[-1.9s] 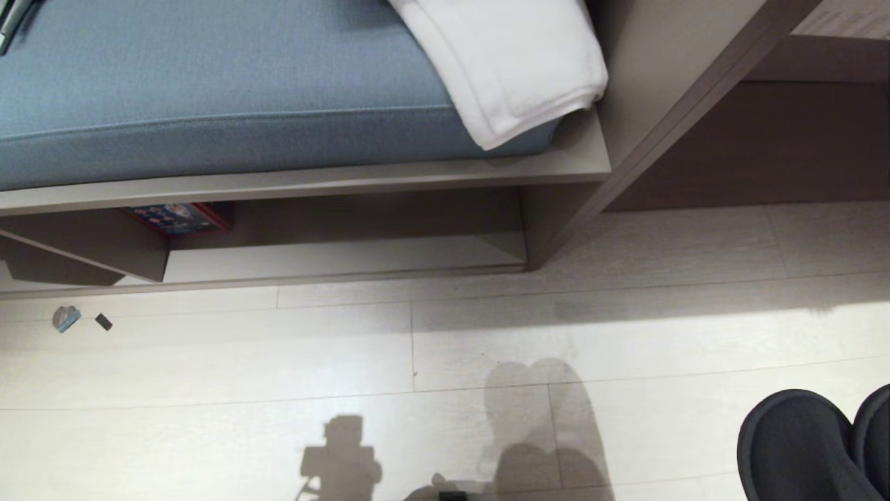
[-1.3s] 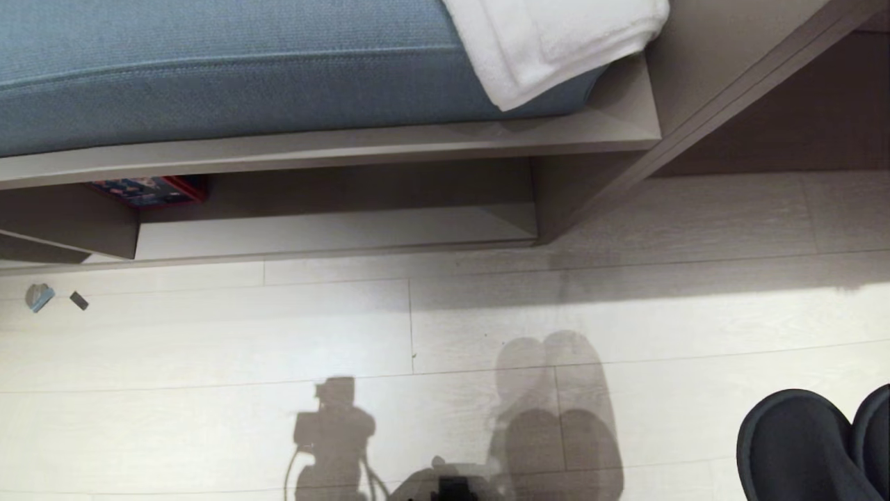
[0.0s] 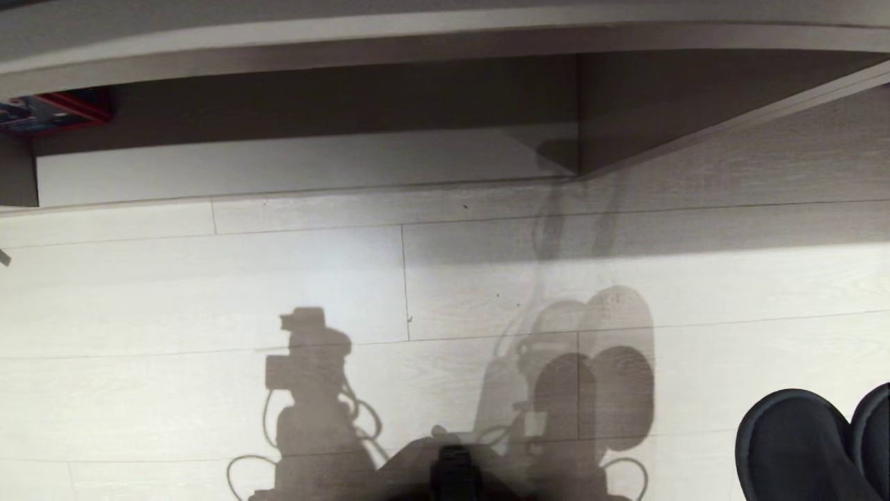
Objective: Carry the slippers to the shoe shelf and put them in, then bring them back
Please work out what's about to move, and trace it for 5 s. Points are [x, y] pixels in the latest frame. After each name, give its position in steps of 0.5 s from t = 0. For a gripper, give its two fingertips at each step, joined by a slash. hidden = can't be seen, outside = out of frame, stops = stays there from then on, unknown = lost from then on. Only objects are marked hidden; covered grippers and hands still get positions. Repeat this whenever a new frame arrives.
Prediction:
pair of black slippers: [827, 459] [833, 434] [813, 395] [777, 354] [750, 291] [726, 274] [688, 257] [670, 249] stops
robot's right gripper: outside outside [867, 396]/[870, 395] [761, 312]/[763, 312] [742, 254]/[745, 254] [722, 244]/[725, 244] [692, 258]/[720, 254] [676, 279]/[726, 273] [700, 289]/[751, 281] [814, 283]/[817, 283] outside

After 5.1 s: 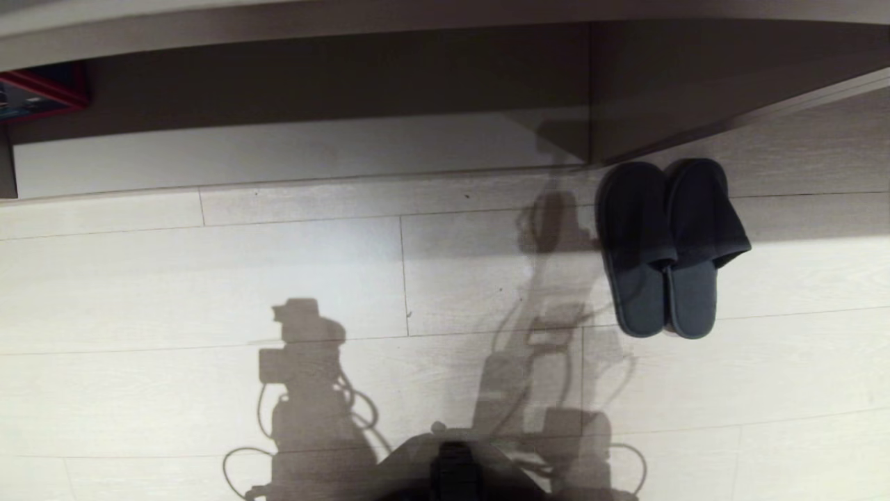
pair of black slippers: [670, 249] [670, 249] [670, 249] [670, 249] [664, 253] [641, 269] [621, 288] [606, 306] [596, 324] [587, 342] [580, 361]

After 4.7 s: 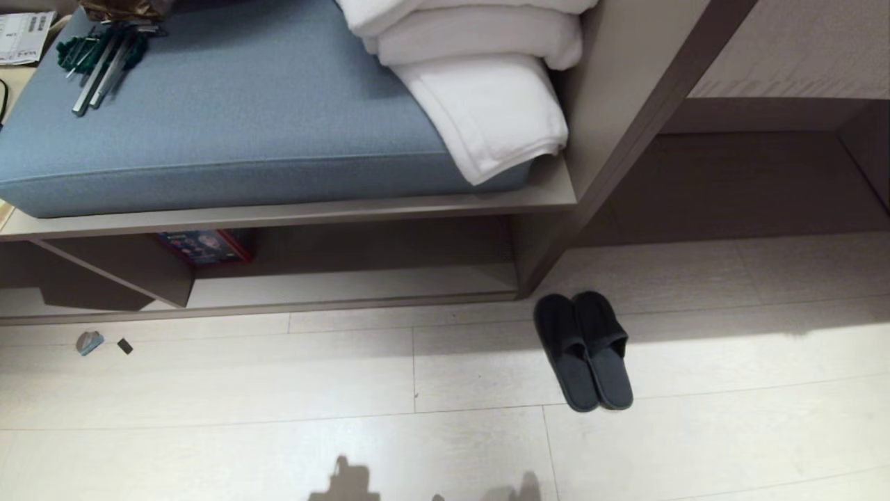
pair of black slippers: [583, 351] [577, 369] [573, 388] [570, 409] [569, 430] [567, 450] [565, 468] [563, 479] stops

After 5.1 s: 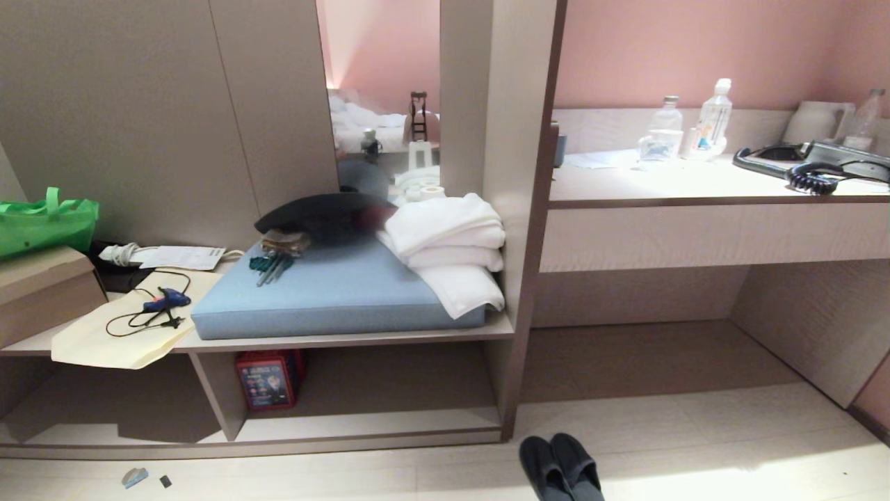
pair of black slippers: [563, 479] [561, 467] [552, 439] [543, 412] [537, 394] [534, 383] [549, 381] [564, 380] [564, 370] [559, 360] [559, 359]

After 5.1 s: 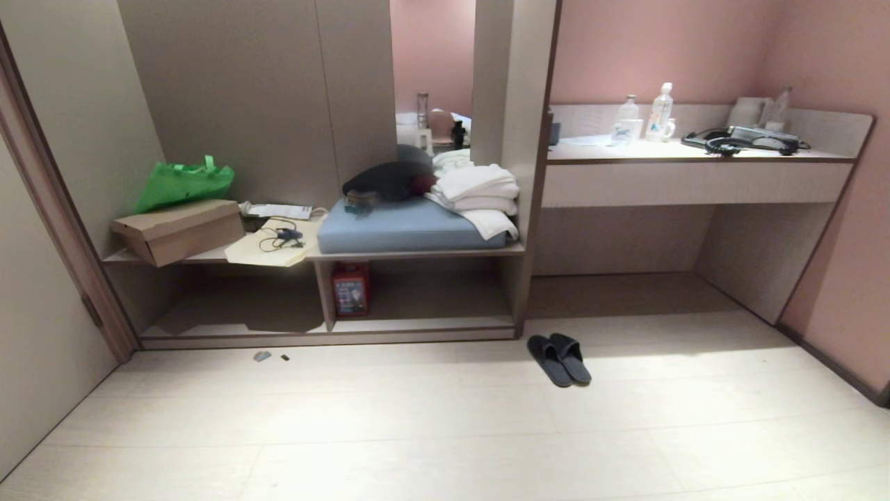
pair of black slippers: [559, 359] [559, 359] [559, 359] [559, 359] [559, 359] [559, 359] [559, 359] [559, 358] [553, 346] [547, 330] [542, 318]

